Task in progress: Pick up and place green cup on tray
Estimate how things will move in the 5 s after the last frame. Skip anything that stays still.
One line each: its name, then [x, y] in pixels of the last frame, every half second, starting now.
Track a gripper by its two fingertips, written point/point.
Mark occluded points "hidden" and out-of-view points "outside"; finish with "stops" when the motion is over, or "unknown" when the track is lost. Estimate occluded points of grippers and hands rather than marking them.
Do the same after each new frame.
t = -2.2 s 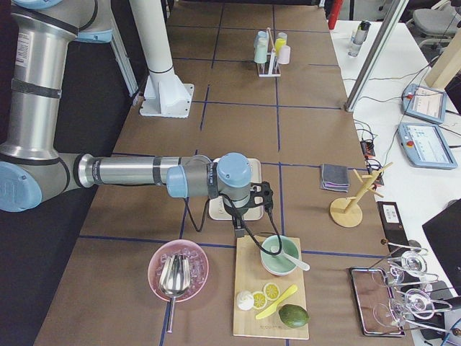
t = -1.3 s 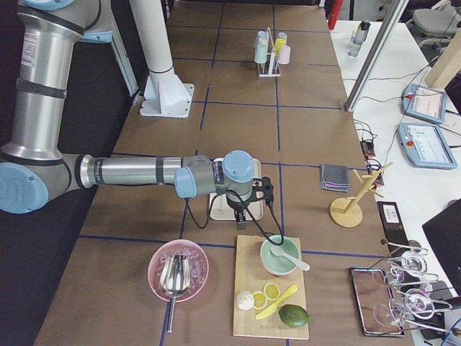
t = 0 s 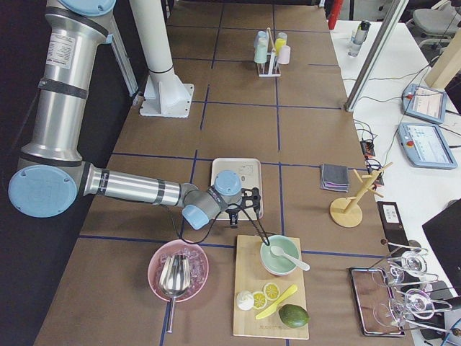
cream rectangular tray: [236, 188] [236, 188] [236, 188] [236, 187] [234, 182] [239, 168] [244, 150] [250, 124] [254, 102] [243, 101] [241, 104]
robot's right gripper: [235, 206]/[235, 224] [232, 214]/[232, 227] [231, 215]/[232, 226] [231, 218]/[231, 222] [231, 213]/[231, 214] [230, 201]/[230, 203] [243, 175]/[243, 176] [252, 144]/[251, 145] [247, 121]/[247, 122] [238, 118]/[238, 119] [236, 121]/[236, 122]

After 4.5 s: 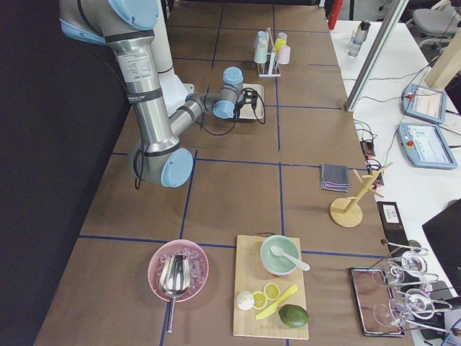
robot's left gripper: outside/[253, 4] outside/[253, 4] outside/[253, 4] outside/[253, 4] outside/[253, 4] outside/[254, 3] outside/[258, 2] outside/[263, 2] outside/[266, 1] outside/[274, 2] [283, 8]/[270, 14]
robot's right gripper: [238, 118]/[238, 119] [236, 121]/[236, 122] [237, 117]/[236, 126] [249, 117]/[247, 132] [265, 132]/[269, 147] [265, 163]/[275, 180] [244, 198]/[254, 220] [229, 216]/[234, 241] [232, 215]/[235, 240] stops

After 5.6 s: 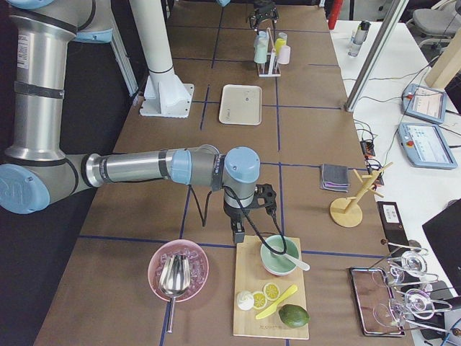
robot's left gripper: [273, 30]/[259, 36] [273, 33]/[258, 38] [272, 32]/[258, 32] [265, 40]/[254, 35] [261, 46]/[251, 41] [263, 48]/[252, 43] [264, 53]/[253, 48] [264, 55]/[254, 51] [265, 58]/[254, 53] stops

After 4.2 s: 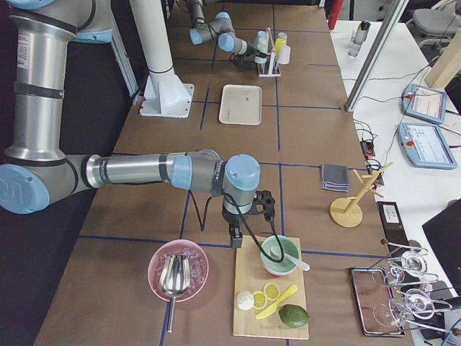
pale green cup: [261, 54] [261, 52] [262, 50] [262, 48] [262, 44] [262, 38] [261, 35] [257, 35] [254, 37] [255, 46] [256, 55]
robot's left gripper: [265, 58]/[254, 54] [265, 59]/[254, 55] [266, 62]/[255, 58] [266, 62]/[257, 59] [267, 58]/[260, 56] [267, 51]/[260, 49] [265, 41]/[258, 40] [263, 36]/[254, 38] [261, 39]/[252, 46] [263, 49]/[254, 58] [263, 56]/[255, 64]
robot's right gripper: [231, 218]/[234, 244] [231, 219]/[234, 244] [231, 219]/[234, 244] [231, 218]/[234, 244] [231, 218]/[234, 244] [231, 218]/[234, 244] [231, 217]/[234, 243] [232, 216]/[235, 241] [234, 214]/[237, 239] [235, 212]/[239, 237] [237, 209]/[241, 235]

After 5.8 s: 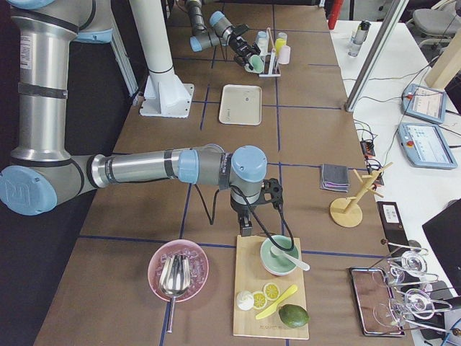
pale green cup: [254, 64] [255, 75] [256, 85] [254, 88] [253, 89] [253, 89] [252, 89] [252, 89] [251, 89] [252, 93] [254, 105]
robot's left gripper: [262, 65]/[254, 71] [262, 78]/[253, 83] [263, 87]/[254, 92] [261, 90]/[251, 96] [260, 91]/[249, 97] [259, 91]/[248, 97] [259, 91]/[248, 97] [258, 92]/[247, 98] stops

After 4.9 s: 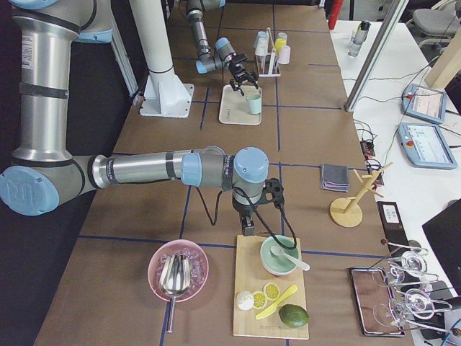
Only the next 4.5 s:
robot's left gripper: [257, 91]/[244, 97] [255, 92]/[242, 98] [255, 92]/[242, 98] [256, 90]/[242, 96] [261, 84]/[247, 90] [266, 71]/[251, 77] [270, 47]/[255, 52] [280, 23]/[265, 30] [282, 2]/[269, 9] outside

